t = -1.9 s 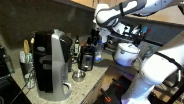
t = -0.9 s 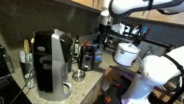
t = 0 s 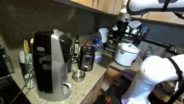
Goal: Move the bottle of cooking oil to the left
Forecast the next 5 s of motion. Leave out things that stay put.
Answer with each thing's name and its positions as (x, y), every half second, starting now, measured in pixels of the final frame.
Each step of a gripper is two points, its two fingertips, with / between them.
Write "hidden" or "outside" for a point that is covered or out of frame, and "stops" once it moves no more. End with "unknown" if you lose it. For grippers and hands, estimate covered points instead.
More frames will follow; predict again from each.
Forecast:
gripper: (119, 40)/(114, 43) (119, 41)/(114, 43) (115, 41)/(111, 43) (111, 40)/(108, 42) (110, 41)/(106, 43) (110, 41)/(108, 43) (108, 44)/(108, 47) (108, 44)/(108, 48) (105, 43)/(106, 47) (103, 43)/(104, 47) (100, 45)/(103, 48)

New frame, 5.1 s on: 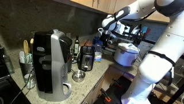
cooking oil bottle with blue cap: (99, 52) (98, 52) (97, 52) (97, 50) (97, 49) (99, 47) (101, 45) (103, 42) (101, 42) (98, 46) (98, 50)
gripper: (100, 45)/(103, 48) (100, 46)/(102, 48) (99, 46)/(101, 48) (98, 43)/(100, 46) (98, 41)/(100, 44) (100, 41)/(101, 44) (102, 38)/(103, 41) (104, 34)/(105, 37) (102, 34)/(104, 36) (97, 37)/(101, 39) (95, 41)/(100, 42)

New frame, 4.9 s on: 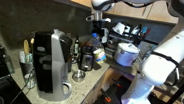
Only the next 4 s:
cooking oil bottle with blue cap: (98, 50) (95, 52) (91, 56) (90, 60) (88, 63) (83, 64) (80, 65) stops
small steel bowl: (79, 76) (79, 76) (79, 76) (79, 76) (77, 76) (72, 76) (68, 77) stops
gripper: (96, 41)/(100, 42) (92, 43)/(98, 44) (88, 46)/(94, 46) (86, 49)/(92, 49) (85, 53)/(92, 54) (81, 56)/(88, 57) (77, 55)/(84, 57) (78, 55)/(85, 57) (79, 54)/(87, 57)

